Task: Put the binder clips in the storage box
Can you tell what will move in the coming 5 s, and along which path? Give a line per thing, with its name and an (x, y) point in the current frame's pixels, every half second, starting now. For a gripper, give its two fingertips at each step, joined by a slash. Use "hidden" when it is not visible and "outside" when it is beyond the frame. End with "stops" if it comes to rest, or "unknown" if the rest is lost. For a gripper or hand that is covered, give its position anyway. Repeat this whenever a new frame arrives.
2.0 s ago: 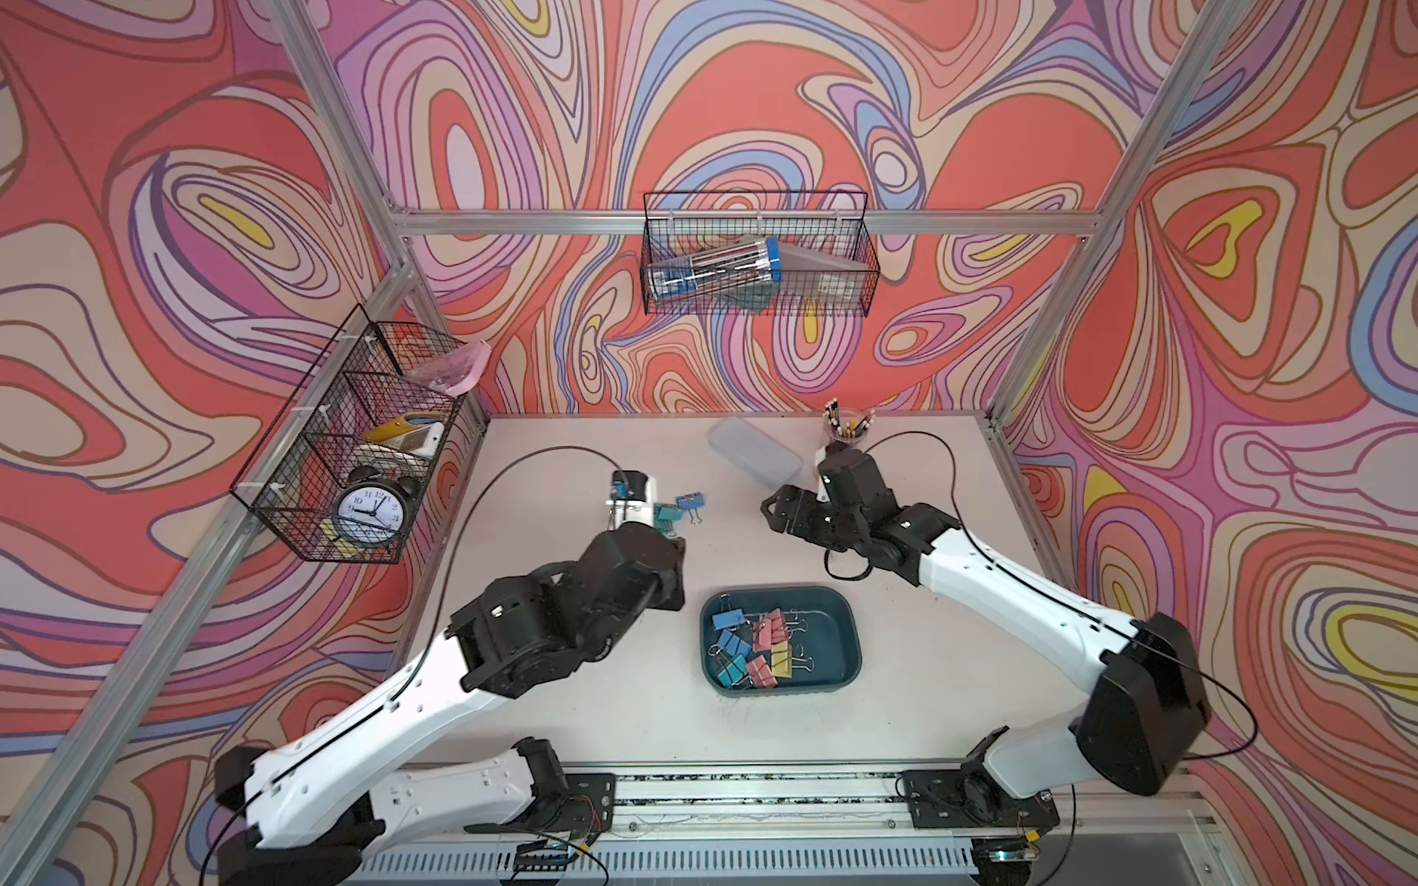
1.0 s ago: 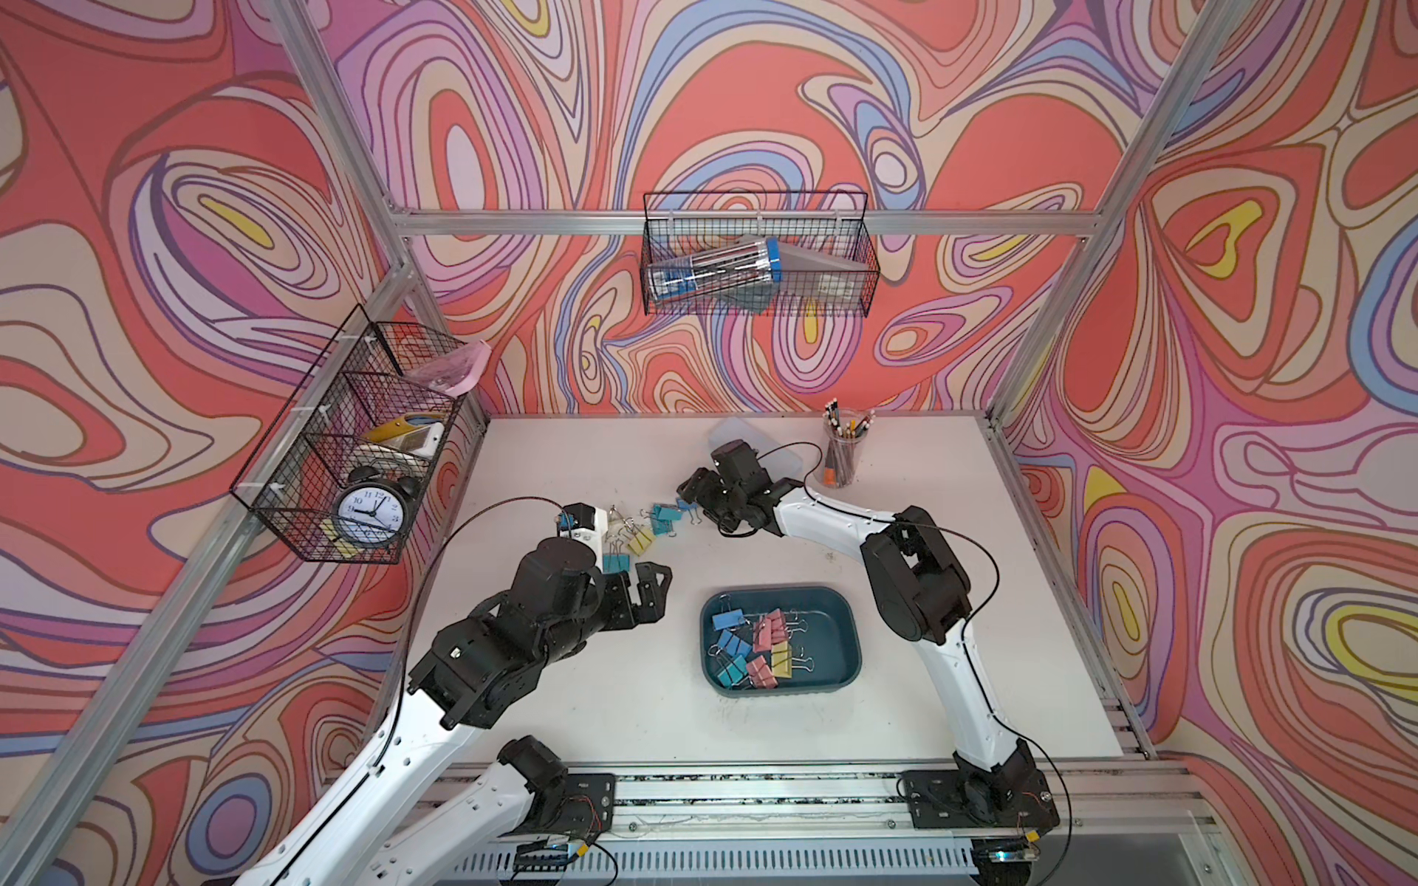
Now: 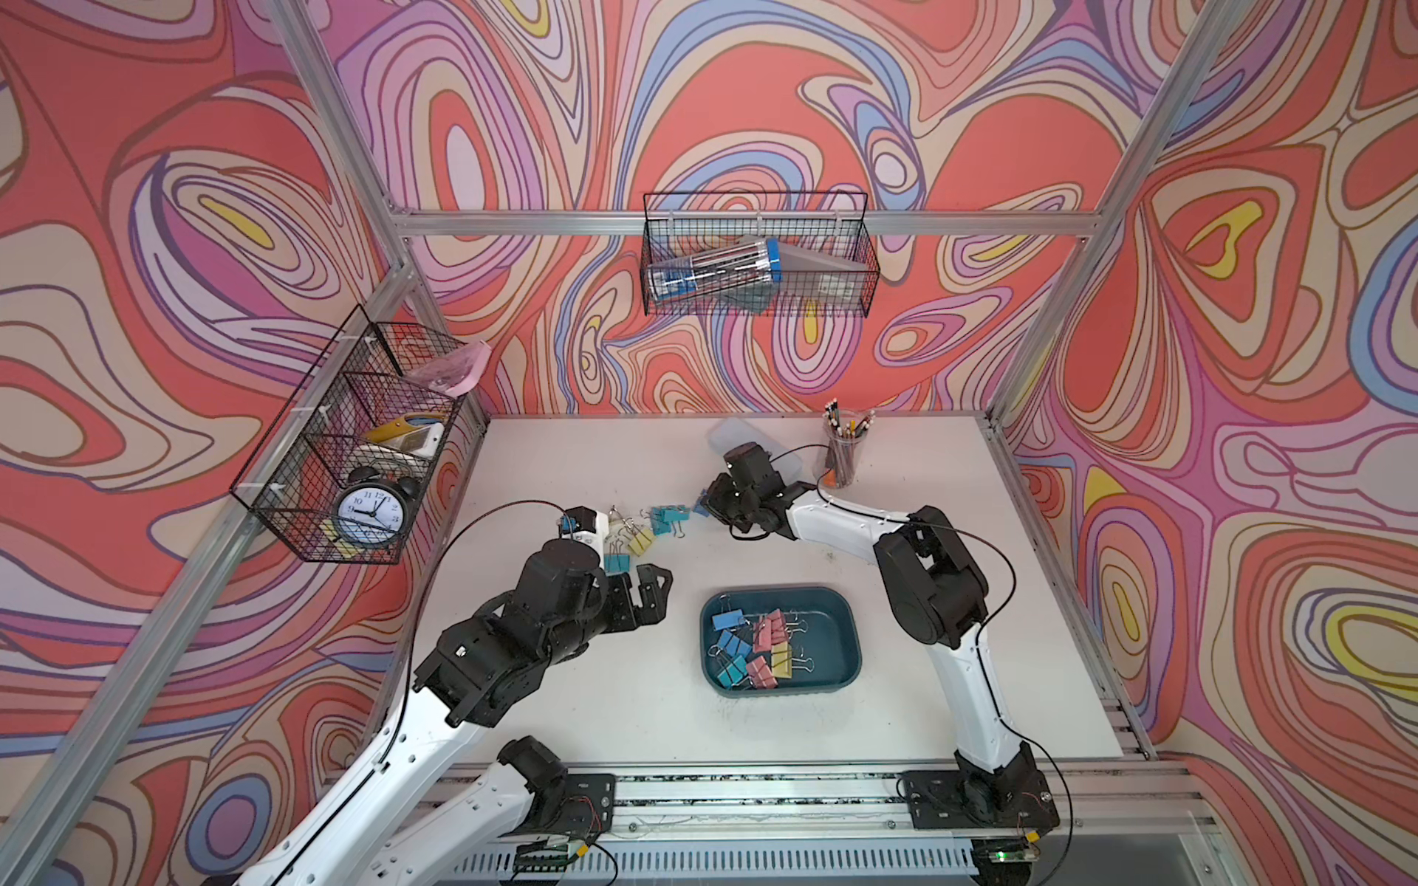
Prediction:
blue binder clip: (705, 503) (747, 491) (808, 600) (800, 633) stops
teal binder clip: (680, 516) (680, 516) (680, 516) (680, 516) (680, 516) (680, 516) (680, 516) hidden hidden (691, 485) (747, 519)
robot's right gripper: (704, 502)/(705, 502) (750, 490)/(751, 491) (814, 607)/(814, 607) (800, 634)/(800, 634) (801, 610)/(814, 612) (731, 533)/(743, 539) (678, 507)/(700, 524) (678, 511)/(689, 520) (685, 515)/(686, 515) (691, 493)/(692, 493) (752, 530)/(753, 530)

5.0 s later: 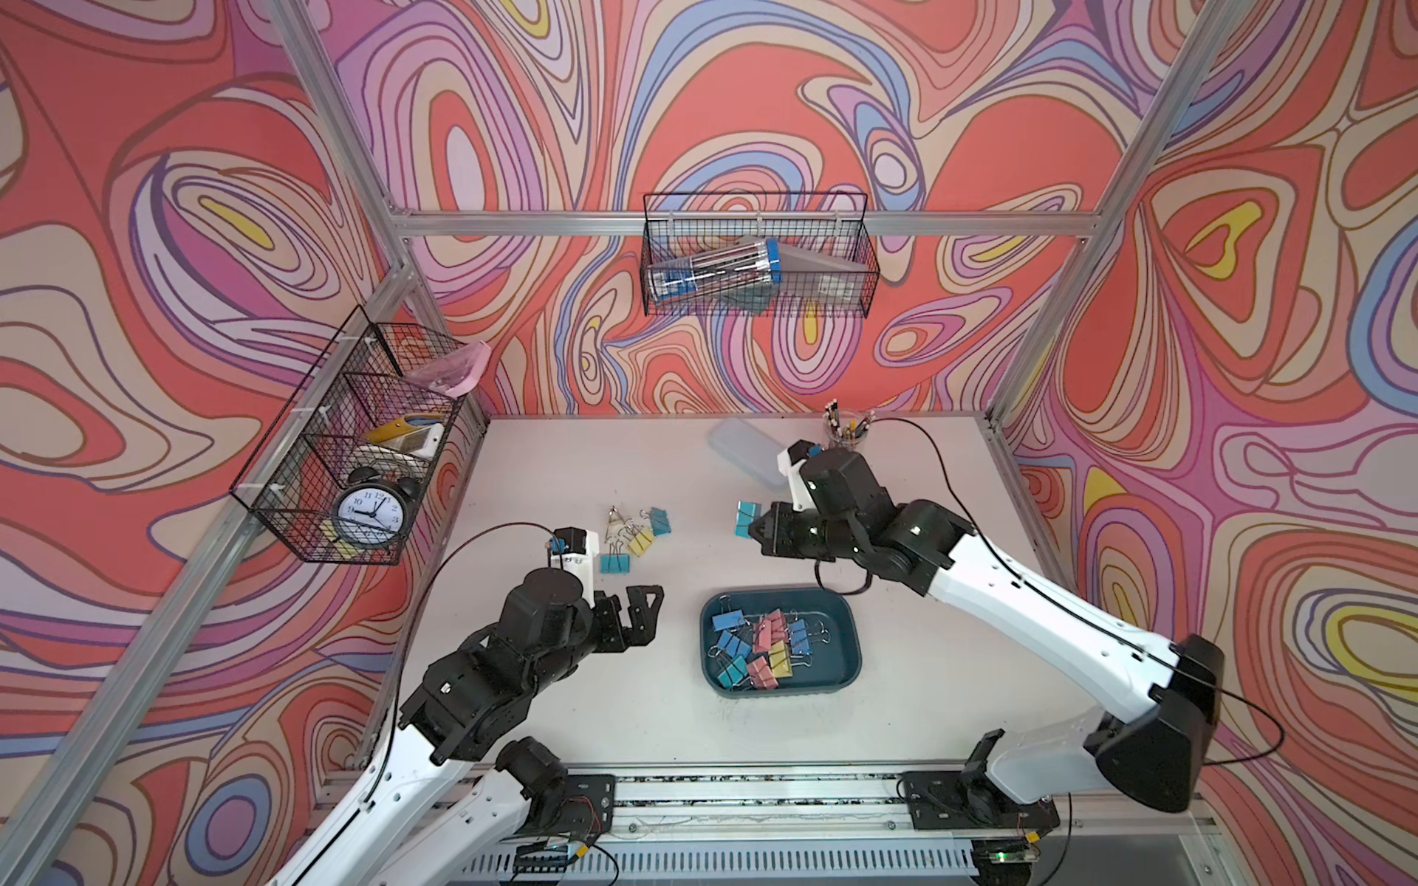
teal binder clip: (747, 518) (818, 625) (811, 658) stops
teal binder clip: (616, 563) (616, 563) hidden hidden (616, 563) (616, 563) (612, 564) (619, 552) (660, 549) hidden hidden
robot's left gripper: (605, 595)/(662, 591) (619, 592)/(675, 588) (617, 597)/(672, 588) (600, 579)/(645, 559) (595, 540)/(621, 528) (599, 544)/(621, 537) (606, 547)/(616, 545) (609, 541)/(613, 540) (676, 529)/(679, 528) (791, 576)/(795, 577) (843, 601)/(846, 602)
robot's right gripper: (752, 530)/(753, 530) (824, 631)/(825, 631) (816, 669)/(817, 669) (807, 637)/(822, 639) (811, 615)/(830, 619) (809, 617)/(828, 622) (810, 617)/(830, 623) (814, 596)/(853, 612) (839, 574)/(890, 602) (899, 593)/(938, 635) (906, 602)/(944, 646)

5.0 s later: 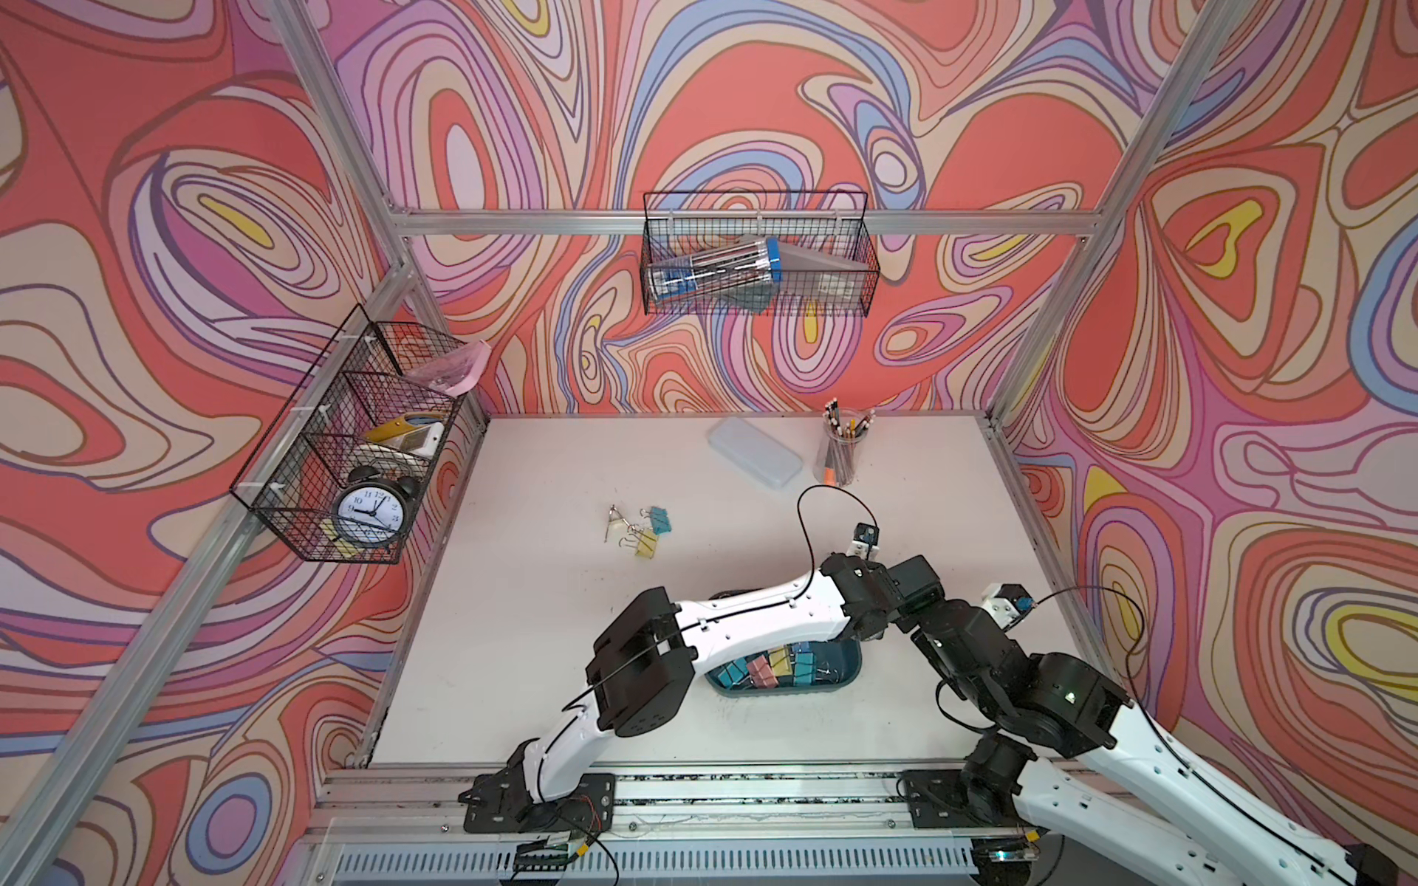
robot's left gripper: (843, 601)/(846, 602) (835, 596)/(841, 597) (819, 561)/(840, 564) (646, 515)/(666, 509) (508, 572)/(561, 543) (523, 578)/(580, 549) (533, 582)/(591, 555) (536, 584)/(593, 557) stops
robot's right gripper: (906, 602)/(944, 646) (908, 610)/(948, 653) (877, 584)/(920, 620) (743, 539)/(785, 552) (641, 519)/(674, 521) (639, 524)/(669, 520) (651, 518)/(664, 515) (664, 515)/(664, 515) (645, 496)/(660, 492) (641, 512)/(657, 504) (648, 500)/(649, 499)

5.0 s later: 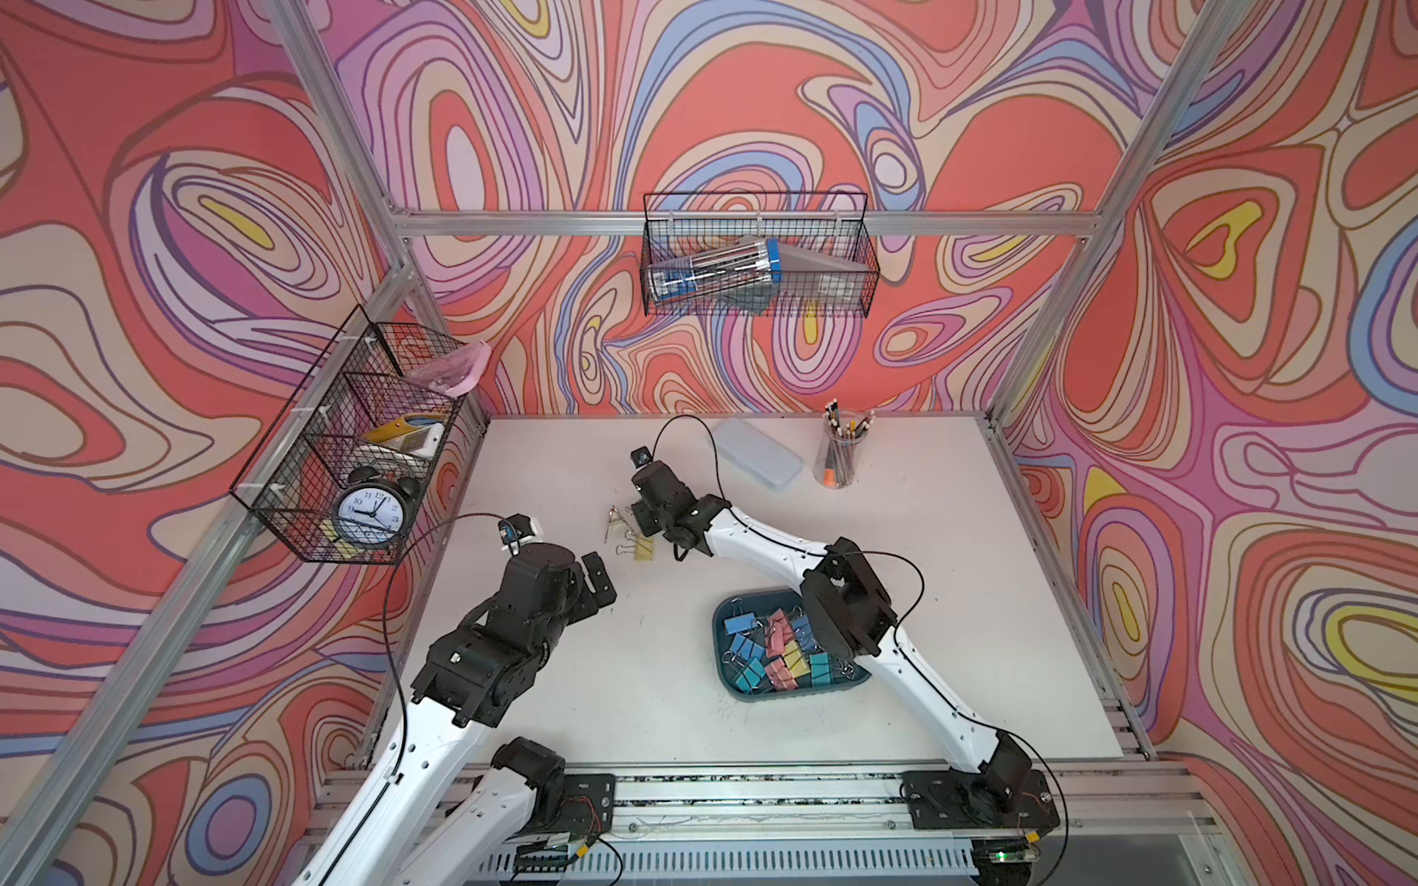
teal binder clip: hidden hidden (747, 523) (831, 594) hidden (835, 625) stops
yellow binder clip: (642, 547) (642, 547) (642, 547) (642, 547) (642, 547) (642, 547) (643, 547) (655, 545) (667, 544) (696, 552) (769, 622)
robot's left gripper: (540, 586)/(601, 561) (568, 575)/(626, 562) (618, 556)/(668, 561) (598, 564)/(651, 557) (601, 570)/(654, 559) (604, 557)/(637, 544) (606, 548)/(628, 537) (624, 539)/(636, 532) (634, 533)/(636, 532) (691, 540)/(693, 539) (769, 606)/(772, 607)
robot's right gripper: (648, 500)/(649, 499) (668, 478)/(669, 478) (777, 522)/(778, 522) (842, 592)/(843, 592) (849, 617)/(850, 617) (845, 599)/(860, 603) (851, 582)/(873, 588) (853, 584)/(876, 590) (862, 583)/(889, 592) (887, 574)/(932, 600) (873, 577)/(922, 605)

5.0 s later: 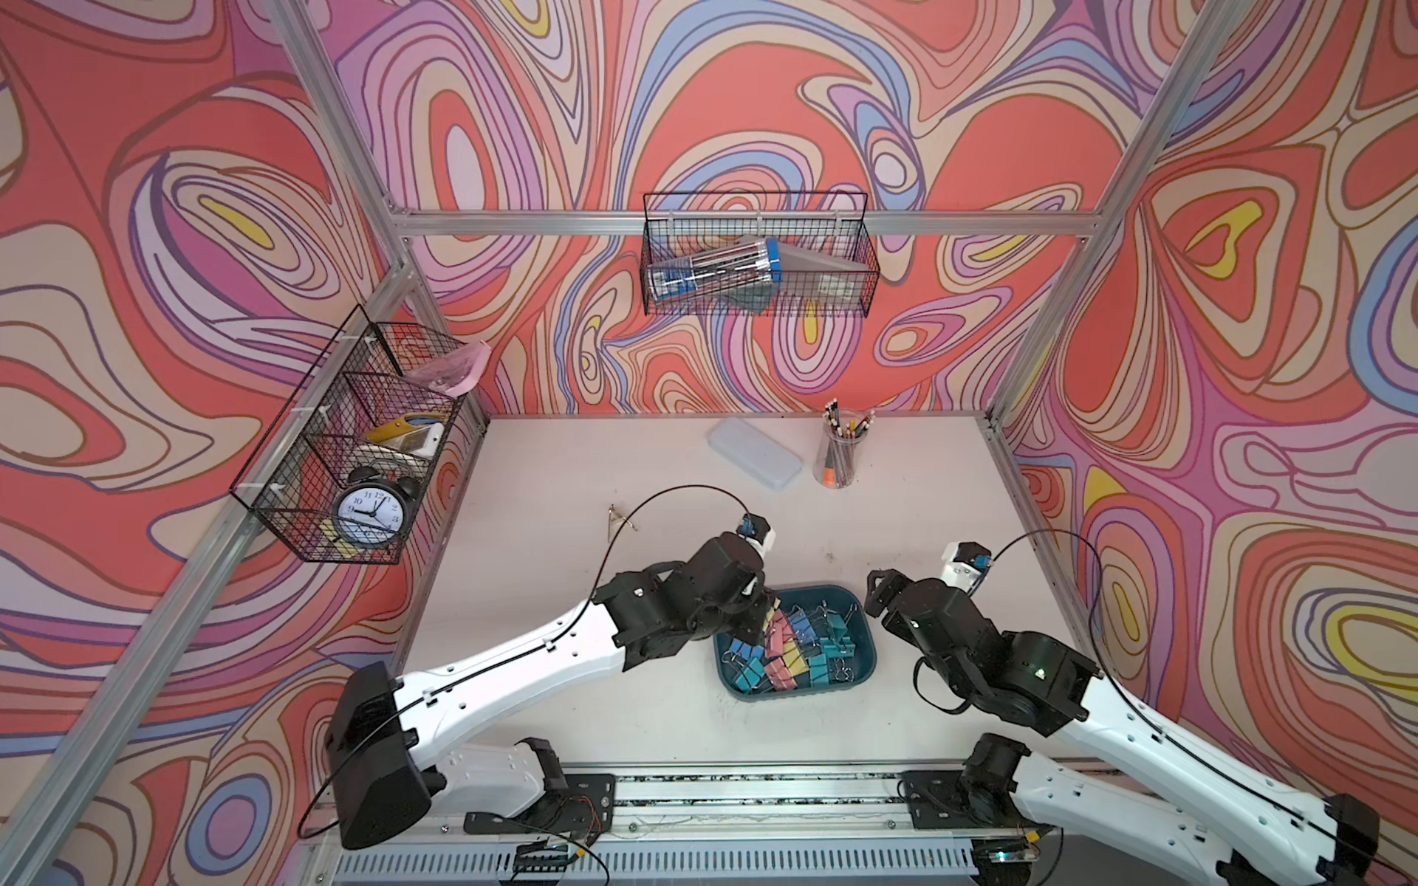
yellow binder clip: (769, 622) hidden hidden (782, 660) stops
robot's left gripper: (765, 599)/(768, 601) (804, 655)/(807, 657) (785, 628)/(800, 640) (647, 525)/(667, 525) (610, 547)/(635, 543) (602, 521)/(625, 516) (608, 520)/(626, 515) (614, 516)/(623, 513) (599, 530)/(622, 522) (590, 501)/(631, 488) (607, 504)/(631, 497)
robot's right gripper: (874, 577)/(923, 605) (868, 577)/(917, 605) (870, 580)/(918, 609) (865, 582)/(914, 611) (862, 586)/(909, 615) (859, 591)/(906, 620) (857, 591)/(905, 620) (853, 589)/(901, 618) (846, 591)/(894, 619) stops

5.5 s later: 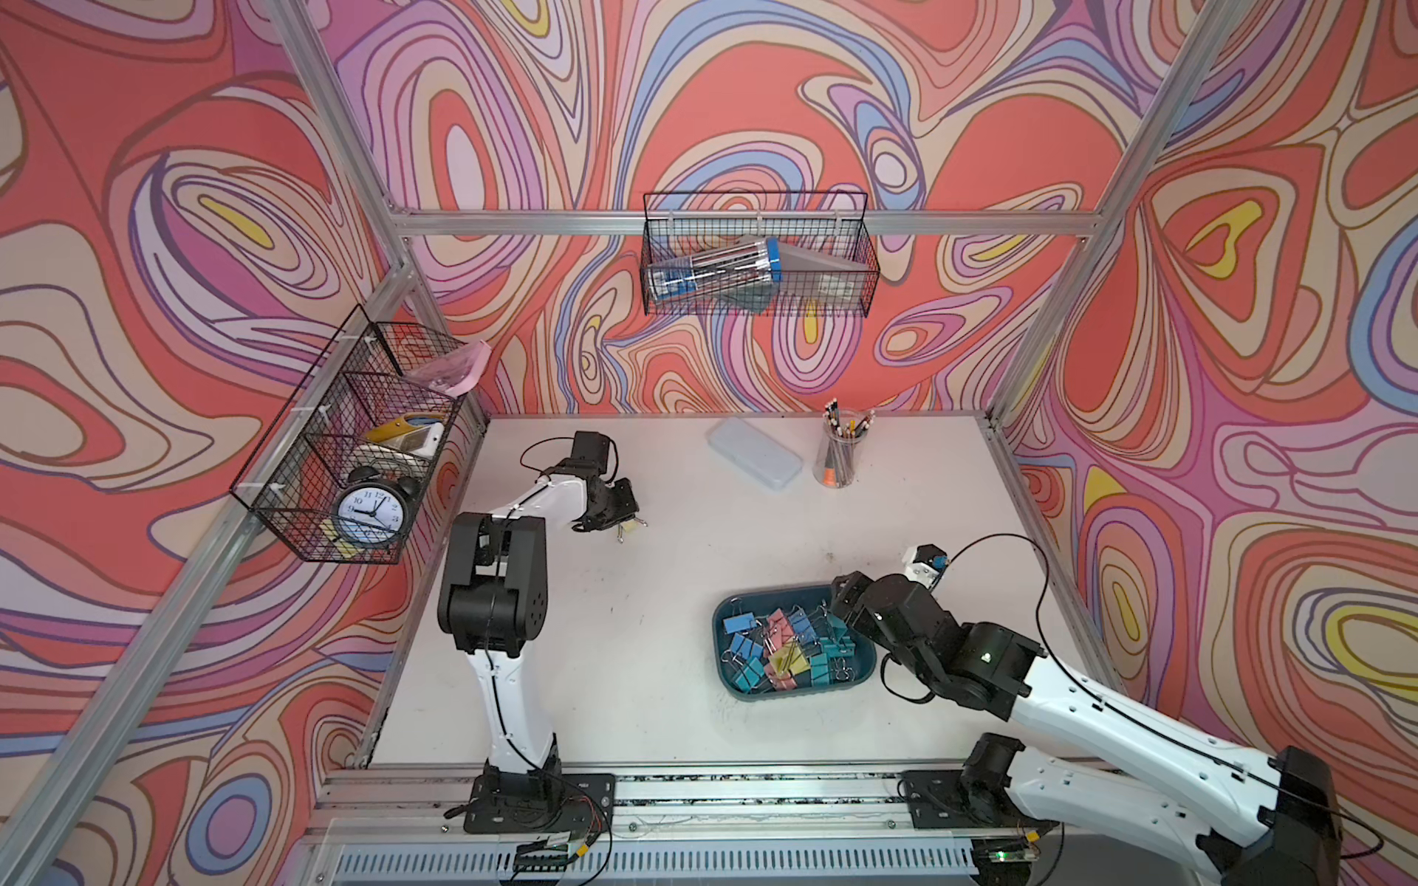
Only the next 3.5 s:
yellow binder clip: (627, 525) (666, 542) (761, 599) (758, 662) stops
robot's left gripper: (622, 515)/(634, 510) (653, 517)/(665, 512) (766, 576)/(780, 579) (755, 648)/(770, 653) (717, 565)/(759, 581) (557, 536)/(612, 533) stops
robot's right gripper: (837, 584)/(885, 612) (835, 585)/(883, 613) (839, 578)/(885, 608) (840, 581)/(886, 612) (860, 563)/(912, 591) (931, 517)/(990, 539) (909, 520)/(962, 530) (903, 510)/(955, 517)

